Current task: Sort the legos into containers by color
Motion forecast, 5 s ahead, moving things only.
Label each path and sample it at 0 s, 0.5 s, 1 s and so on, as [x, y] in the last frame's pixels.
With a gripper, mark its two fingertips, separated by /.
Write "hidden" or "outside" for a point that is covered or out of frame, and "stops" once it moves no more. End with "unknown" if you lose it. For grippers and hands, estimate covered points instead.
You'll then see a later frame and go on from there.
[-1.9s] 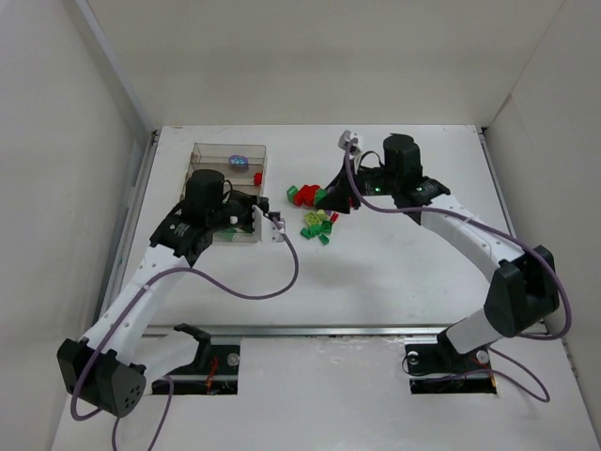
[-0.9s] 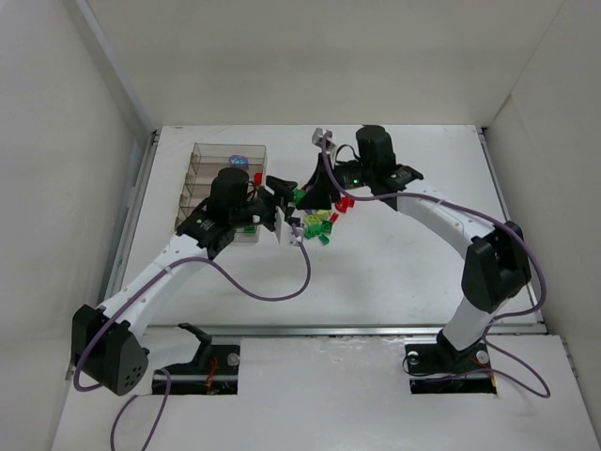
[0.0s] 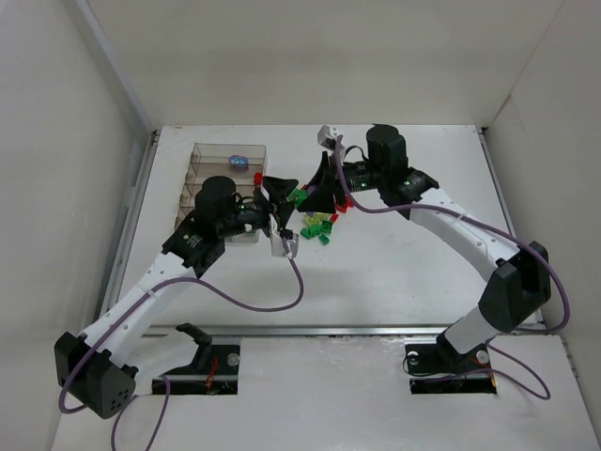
long green brick: [300, 196] [301, 200] [301, 205] [300, 215] [290, 223] [277, 221] [241, 226] [224, 228] stops
long purple brick: [310, 190] [311, 193] [310, 196] [309, 207] [311, 213] [320, 205] [317, 196] [315, 186] [317, 167] [319, 154] [319, 157]
robot's left gripper: [298, 183]/[297, 201] [304, 191]/[303, 204] [303, 197]/[302, 207] [302, 207]/[300, 218] [291, 215]/[290, 226] [274, 212]/[273, 223] [220, 212]/[226, 219] [209, 186]/[229, 212] [270, 146]/[290, 186] [298, 146]/[316, 174] [305, 148]/[317, 167]
robot's right gripper: [297, 208]/[297, 198] [297, 211]/[297, 201] [297, 214]/[297, 204] [300, 224]/[300, 215] [306, 224]/[308, 217] [316, 218]/[319, 212] [310, 202]/[314, 195] [307, 195]/[311, 189] [305, 161]/[310, 160] [313, 153]/[317, 152] [315, 154]/[318, 154]

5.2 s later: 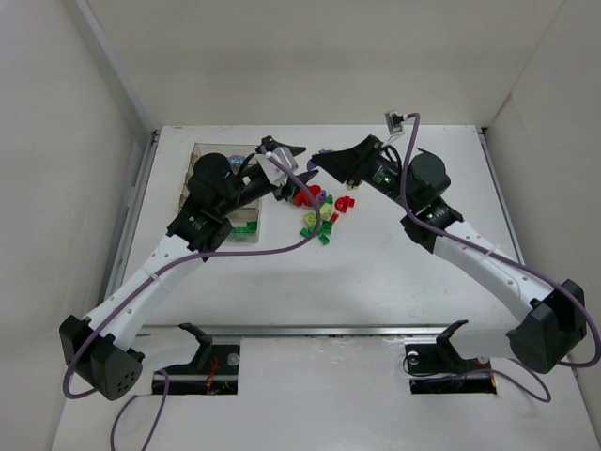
long purple brick: [318, 158] [307, 157] [281, 150] [256, 148] [253, 161] [253, 161] hidden hidden hidden hidden hidden
lime square brick: [353, 182] [353, 182] [353, 182] [353, 182] [353, 182] [353, 182] [353, 182] [353, 182] [348, 175] [321, 146] [300, 159]
robot's left gripper: [307, 149]/[318, 168] [308, 157]/[312, 164] [273, 151]/[278, 155] [244, 143]/[248, 147] [241, 140]/[253, 155] [243, 117]/[259, 134] [265, 148]/[279, 166] [261, 160]/[275, 177] [259, 158]/[274, 175] [283, 138]/[294, 170] [304, 138]/[311, 168]
robot's right gripper: [314, 155]/[317, 155] [303, 158]/[312, 157] [337, 132]/[353, 138] [327, 134]/[350, 136] [328, 132]/[349, 134] [331, 148]/[356, 147] [348, 165]/[373, 163] [346, 183]/[364, 180] [345, 184]/[354, 182] [316, 135]/[320, 131] [297, 166]/[300, 161]

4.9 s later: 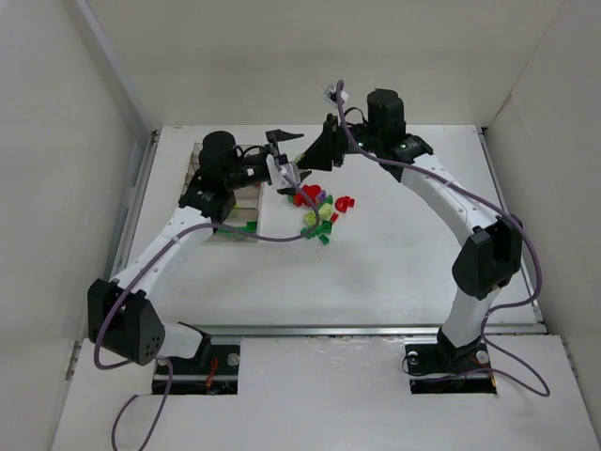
lime square brick: [300, 159] [304, 159] [300, 163] [292, 162] hidden hidden [229, 204] stops
robot's left gripper: [303, 135]/[311, 169] [306, 151]/[311, 180] [307, 155]/[311, 169] [292, 156]/[298, 170] [230, 183]/[239, 189] [224, 189]/[239, 200] [226, 165]/[243, 179] [249, 152]/[270, 182] [221, 152]/[252, 172] [221, 159]/[252, 177] [222, 159]/[253, 177]
robot's right gripper: [297, 164]/[299, 159] [302, 161]/[305, 155] [298, 165]/[301, 159] [296, 168]/[305, 156] [306, 153]/[322, 157] [302, 143]/[319, 145] [329, 147]/[355, 147] [374, 172]/[406, 171] [349, 193]/[364, 192] [341, 199]/[352, 198] [343, 199]/[346, 198]

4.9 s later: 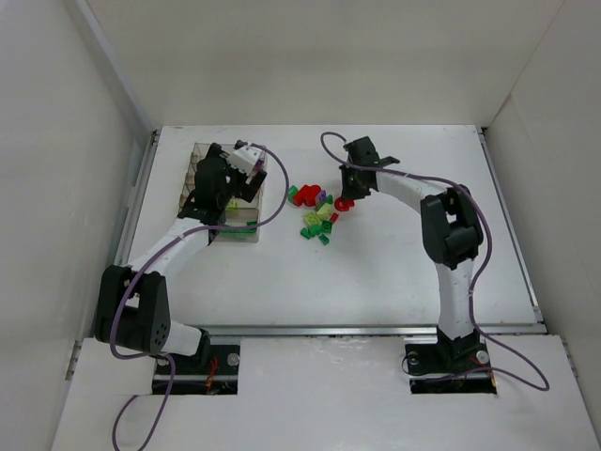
red arch brick: [342, 204] [345, 199] [344, 154] [316, 141] [314, 139] [310, 148] [309, 148] [303, 154] [277, 165] [251, 176] [240, 181]
robot's left gripper: [221, 159]/[253, 177] [241, 165]/[267, 188] [283, 145]/[301, 163] [302, 143]/[315, 160] [302, 141]/[313, 154] [305, 144]/[308, 148] [304, 143]/[310, 151] [305, 149]/[307, 151] [253, 155]/[255, 156] [231, 171]/[234, 172] [226, 165]/[246, 176]
robot's right gripper: [344, 199]/[346, 199] [347, 193]/[350, 193] [348, 142]/[351, 142] [320, 134]/[324, 133] [316, 132]/[319, 131] [311, 143]/[315, 142] [309, 144]/[313, 143] [300, 146]/[315, 140] [305, 138]/[331, 136] [299, 136]/[323, 136] [301, 131]/[326, 131]

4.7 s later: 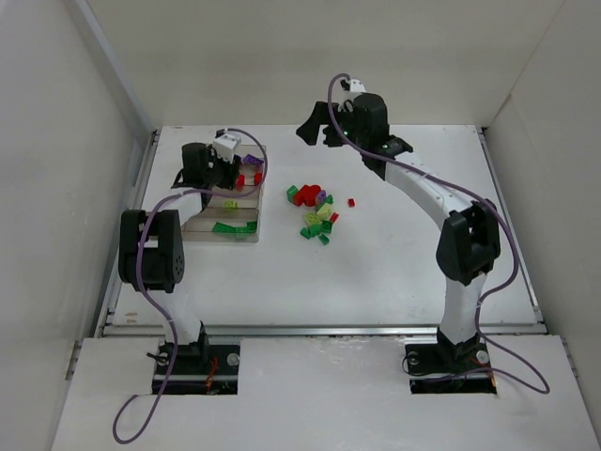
tiny red brick: [351, 202] [351, 202] [351, 202] [351, 202] [335, 191] [293, 162] [286, 156] [286, 156] [286, 157] hidden hidden
robot's left gripper: [227, 167]/[238, 173] [229, 152]/[249, 164] [257, 160]/[275, 175] [256, 168]/[274, 184] [266, 173]/[278, 188] [283, 146]/[292, 175] [288, 145]/[295, 165] [290, 146]/[297, 167] [292, 152]/[295, 162] [279, 155]/[284, 163] [236, 167]/[243, 168]
robot's right gripper: [297, 131]/[322, 130] [329, 139]/[355, 142] [347, 200]/[368, 197] [349, 204]/[355, 203] [339, 197]/[342, 196] [289, 155]/[290, 153] [287, 160]/[288, 158] [287, 160]/[288, 158] [286, 161]/[287, 160] [288, 157]/[298, 152] [297, 151]/[312, 152]

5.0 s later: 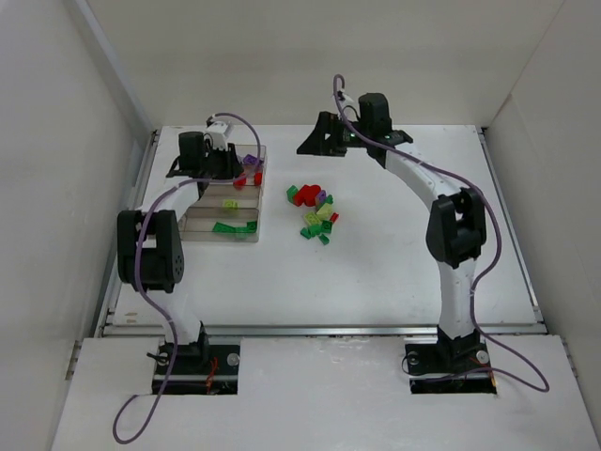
green square brick: [327, 226] [327, 226] [327, 226] [327, 226] [327, 228] [327, 228] [322, 202] [307, 185] [297, 185] hidden hidden
robot's left gripper: [236, 167]/[243, 168] [226, 170]/[242, 171] [225, 153]/[245, 162] [229, 155]/[260, 174] [218, 172]/[252, 186] [219, 171]/[253, 185] [253, 178]/[275, 207] [281, 173]/[295, 209] [291, 177]/[301, 205] [294, 180]/[299, 191] [270, 186]/[276, 195]
robot's right gripper: [297, 151]/[312, 152] [300, 149]/[317, 151] [340, 165]/[369, 165] [353, 184]/[384, 181] [332, 224]/[342, 222] [331, 226]/[331, 226] [331, 207]/[331, 207] [307, 182]/[307, 182] [302, 181]/[302, 181] [296, 184]/[296, 184] [290, 186]/[317, 177]

